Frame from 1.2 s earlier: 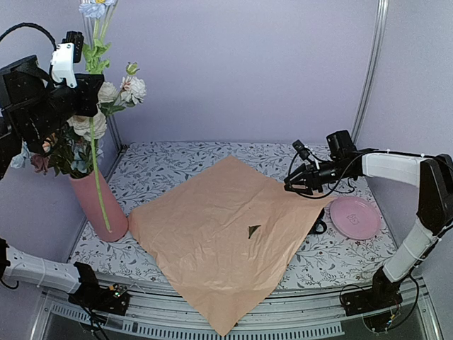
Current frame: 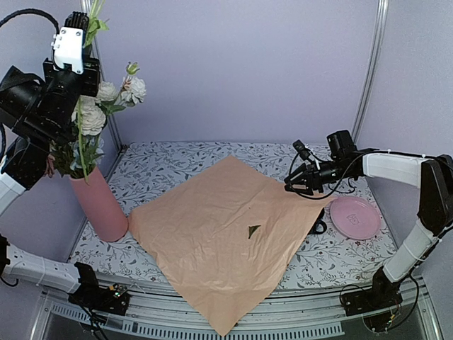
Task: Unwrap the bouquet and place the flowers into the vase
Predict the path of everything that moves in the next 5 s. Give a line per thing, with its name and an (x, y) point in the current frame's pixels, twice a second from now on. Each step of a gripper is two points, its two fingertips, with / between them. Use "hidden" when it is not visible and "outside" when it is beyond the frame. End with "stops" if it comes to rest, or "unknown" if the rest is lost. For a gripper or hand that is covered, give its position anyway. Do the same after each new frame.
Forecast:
blue poppy flower stem: (85, 51) (82, 45) (83, 54) (85, 74) (83, 89) (80, 103) (85, 105) (85, 100) (82, 105) (81, 121) (85, 128)
dusty pink rose: (47, 164) (48, 165) hidden hidden hidden hidden hidden hidden (82, 164) (87, 176) (92, 178)
robot's left gripper: (90, 47)/(91, 47) (85, 41)/(86, 41) (86, 46)/(88, 46) (86, 76)/(87, 76) (75, 110)/(76, 110) (84, 123)/(85, 123) (75, 119)/(93, 119) (84, 97)/(98, 99) (79, 118)/(81, 118) (85, 134)/(86, 134) (89, 146)/(91, 146)
robot's right gripper: (286, 188)/(286, 181) (286, 189)/(286, 182) (286, 190)/(286, 184) (286, 191)/(286, 185) (285, 194)/(285, 189) stops

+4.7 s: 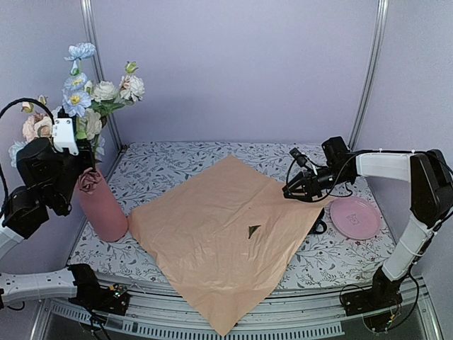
blue poppy flower stem: (81, 126) (88, 130) (95, 133) (96, 133) (98, 112) (104, 110) (98, 128) (94, 135) (92, 136) stops
white flower stem: (106, 117) (98, 117) (90, 117) stops
dusty pink rose: (89, 181) (94, 177) (98, 173) (92, 163) (99, 144) (107, 139) (111, 151) (108, 161) (106, 148) (105, 141) (105, 141)
robot's left gripper: (86, 138)/(87, 138) (90, 146)/(91, 146) (95, 144)/(109, 146) (84, 127)/(116, 130) (81, 81)/(117, 85) (96, 62)/(132, 71) (79, 109)/(106, 113) (76, 131)/(110, 138) (70, 92)/(103, 92) (98, 46)/(133, 44) (190, 35)/(232, 55)
robot's right gripper: (285, 195)/(284, 190) (285, 196)/(284, 191) (284, 197)/(283, 193) (284, 198)/(283, 194) (283, 199)/(283, 195) (283, 197)/(282, 194) (283, 197)/(282, 193) (258, 169)/(254, 160) (256, 176)/(251, 168) (256, 178)/(253, 170) (293, 146)/(296, 137)

